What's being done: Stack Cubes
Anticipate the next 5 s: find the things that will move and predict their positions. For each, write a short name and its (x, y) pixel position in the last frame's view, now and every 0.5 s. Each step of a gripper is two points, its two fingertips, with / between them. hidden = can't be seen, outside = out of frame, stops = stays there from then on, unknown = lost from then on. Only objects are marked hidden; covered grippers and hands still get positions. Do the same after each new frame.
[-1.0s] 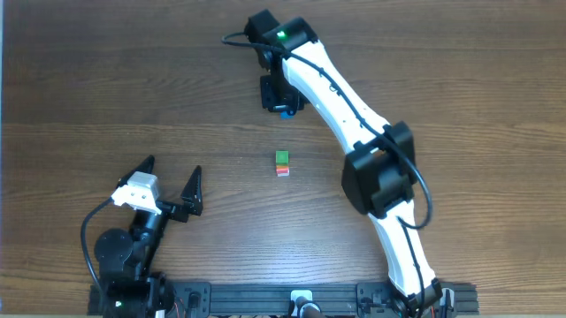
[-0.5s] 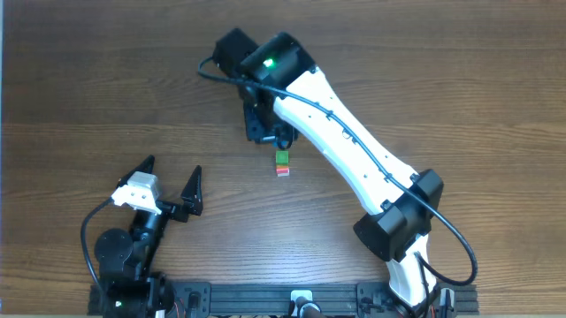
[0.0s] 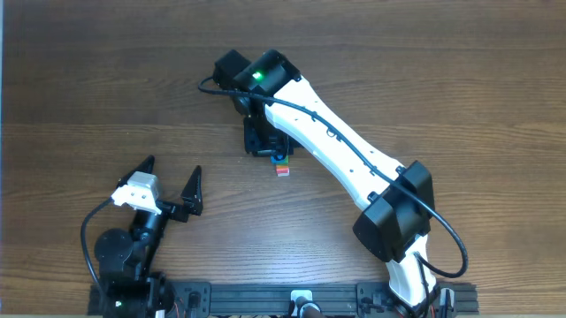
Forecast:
right gripper: (271, 155)/(287, 155) (274, 156)/(290, 156) (273, 154)/(289, 154) (273, 154)/(289, 154) (273, 155)/(289, 155) (274, 155)/(290, 155) (274, 155)/(292, 155) (271, 151)/(302, 151) (287, 128)/(325, 128) (304, 105)/(347, 105) (334, 83)/(383, 84)

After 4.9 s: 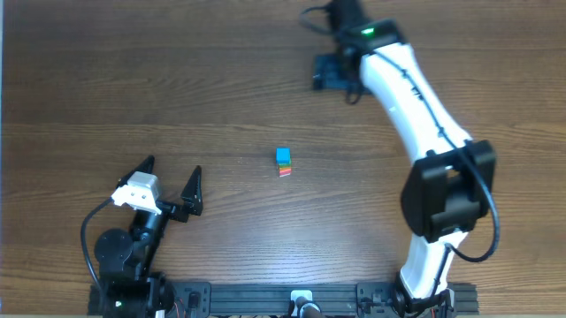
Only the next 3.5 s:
right gripper: (317, 87)/(364, 87) (406, 71)/(456, 74) (410, 133)/(462, 138) (402, 139)/(456, 141) (387, 154)/(440, 152) (381, 161)/(434, 156) stops

